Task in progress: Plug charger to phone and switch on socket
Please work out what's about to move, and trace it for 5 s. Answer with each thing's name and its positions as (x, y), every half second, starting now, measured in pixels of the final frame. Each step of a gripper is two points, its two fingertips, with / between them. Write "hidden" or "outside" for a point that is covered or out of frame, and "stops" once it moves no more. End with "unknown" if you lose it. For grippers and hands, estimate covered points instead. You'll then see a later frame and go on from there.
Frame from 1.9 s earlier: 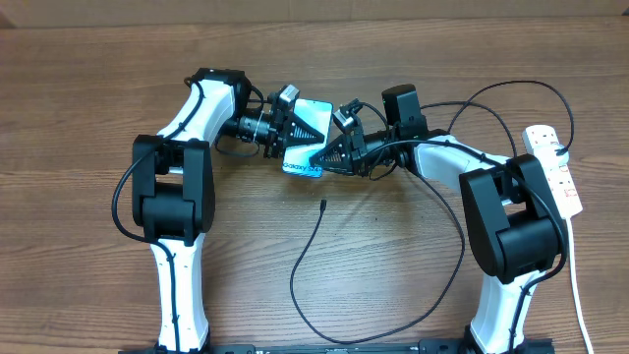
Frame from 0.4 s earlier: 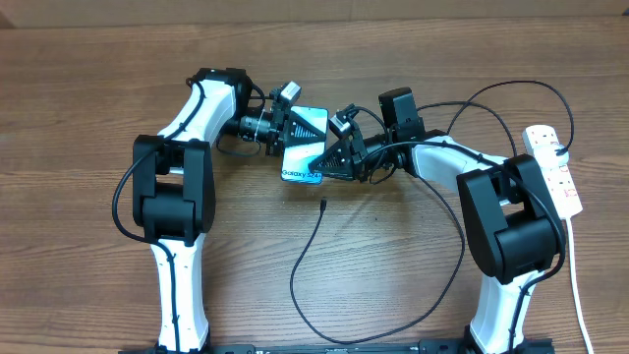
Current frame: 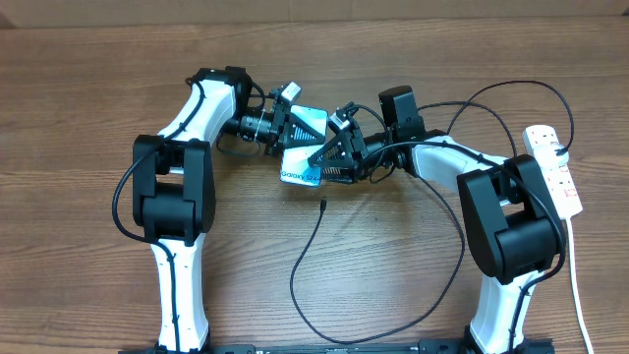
blue-screen smartphone: (304, 146) (269, 148) (223, 133) (222, 145) (221, 146) (219, 144) (218, 145) (218, 144) stops
black charger cable: (435, 197) (435, 197) (435, 197) (435, 197) (435, 197) (440, 193) (445, 188) stops
robot's left gripper: (322, 140)/(322, 140) (287, 143)/(288, 143) (239, 128)/(239, 127) (234, 141)/(234, 140) (238, 144)/(238, 143) (231, 140)/(231, 140) stops
robot's right gripper: (310, 164)/(311, 174) (336, 123)/(340, 137) (343, 167)/(387, 175) (311, 186)/(343, 185) (311, 212)/(338, 216) (331, 221)/(332, 221) (366, 191)/(394, 199) (371, 193)/(383, 197) (369, 189)/(378, 192) (371, 190)/(374, 191) (368, 191)/(368, 191)

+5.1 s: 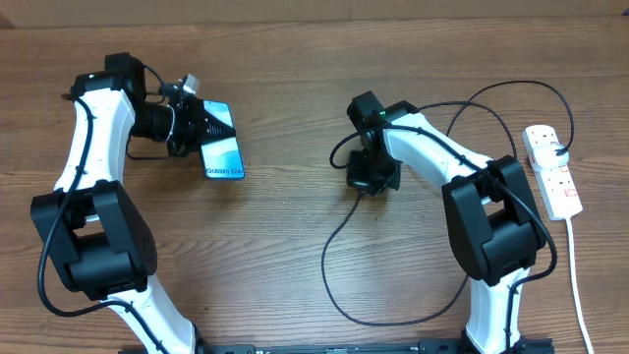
blue-screen smartphone: (220, 139) (229, 115) (234, 115) (246, 120) (259, 125) stops
black charger cable: (445, 187) (438, 189) (426, 196) (424, 194) (423, 193) stops
robot's left gripper: (232, 132)/(233, 132) (245, 102)/(245, 102) (250, 103)/(250, 103) (269, 109)/(269, 109) (276, 115)/(276, 115) stops
robot's right gripper: (358, 190)/(358, 190) (314, 186)/(314, 186) (272, 205)/(272, 205) (263, 204)/(263, 204) (268, 197)/(268, 197) (269, 192)/(269, 192) (267, 191)/(267, 191) (268, 190)/(268, 190) (269, 188)/(269, 188) (267, 169)/(267, 169) (267, 174)/(296, 174)

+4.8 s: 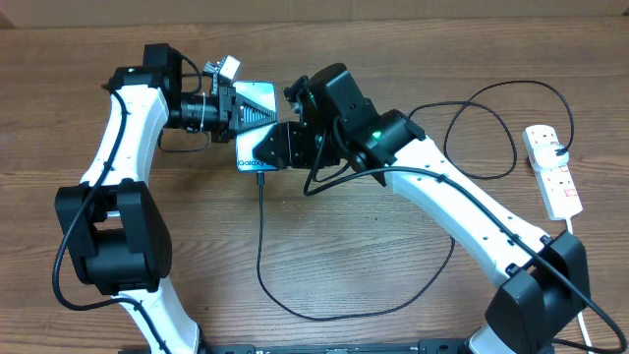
blue-screen smartphone: (258, 127) (258, 127) (259, 125) (258, 126) (257, 126) (258, 129) (264, 127) (266, 122) (278, 124) (299, 128) (311, 136)
robot's left gripper: (273, 118)/(274, 118) (274, 117)/(274, 117) (275, 116)/(275, 116) (275, 117)/(275, 117) (276, 119)/(276, 119) (278, 123)/(278, 123) (285, 122)/(285, 122) (286, 111)/(286, 111) (284, 107)/(284, 107) (279, 129)/(288, 113) (226, 152)/(263, 138)
robot's right gripper: (256, 155)/(282, 156) (260, 193)/(282, 190) (261, 194)/(271, 193) (262, 192)/(262, 192) (259, 192)/(259, 192) (245, 183)/(259, 182) (280, 136)/(307, 139) (270, 146)/(282, 148) (270, 148)/(273, 149) (294, 149)/(294, 149) (321, 168)/(321, 168)

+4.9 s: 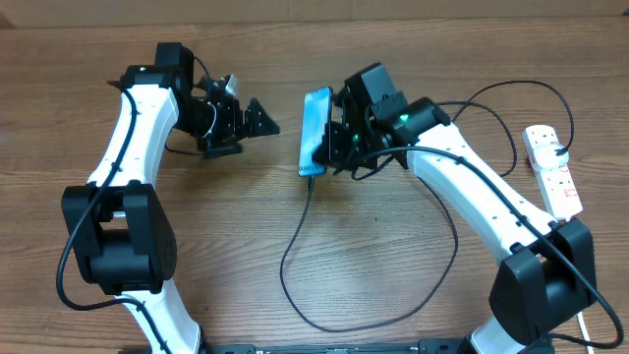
blue-screen smartphone: (316, 132) (294, 152) (272, 172) stops
robot's left gripper: (240, 149)/(273, 132) (190, 155)/(235, 147) stops
robot's right gripper: (318, 161)/(319, 161) (301, 184)/(301, 184) (274, 197)/(274, 197) (276, 194)/(283, 195) (272, 193)/(285, 194) (269, 192)/(287, 193) (273, 189)/(297, 191) (373, 169)/(418, 182) (510, 167)/(558, 194) (605, 156)/outside (586, 167)/(622, 204)

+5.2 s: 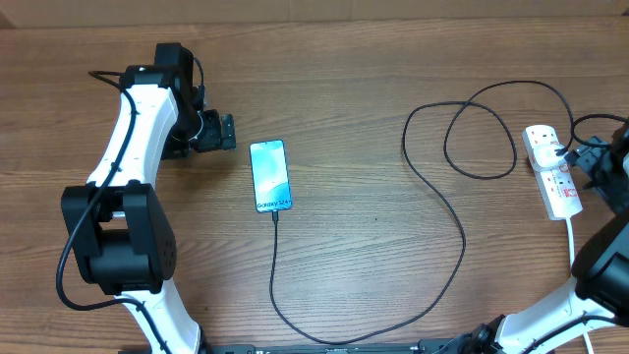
robot's right gripper: (577, 166)/(612, 202) (569, 168)/(603, 203) (566, 169)/(599, 205) (563, 170)/(596, 205) (557, 176)/(591, 211) (556, 170)/(590, 207) (509, 160)/(549, 191) (521, 121)/(558, 151) (523, 114)/(560, 143) stops

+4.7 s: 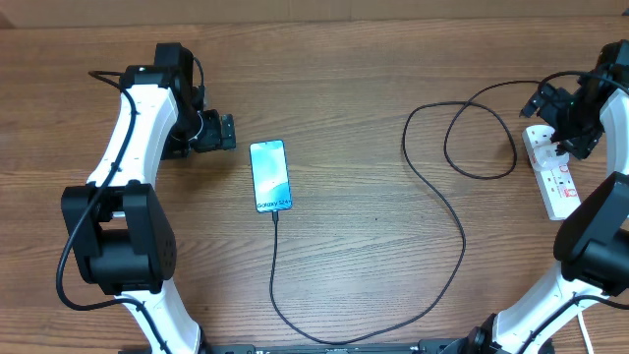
robot's left gripper: (188, 155)/(232, 147) (189, 155)/(234, 147) (196, 139)/(244, 135) (225, 128)/(280, 136) (225, 178)/(274, 187) (212, 197)/(259, 203) (199, 215)/(245, 216) (184, 205)/(237, 212) stops

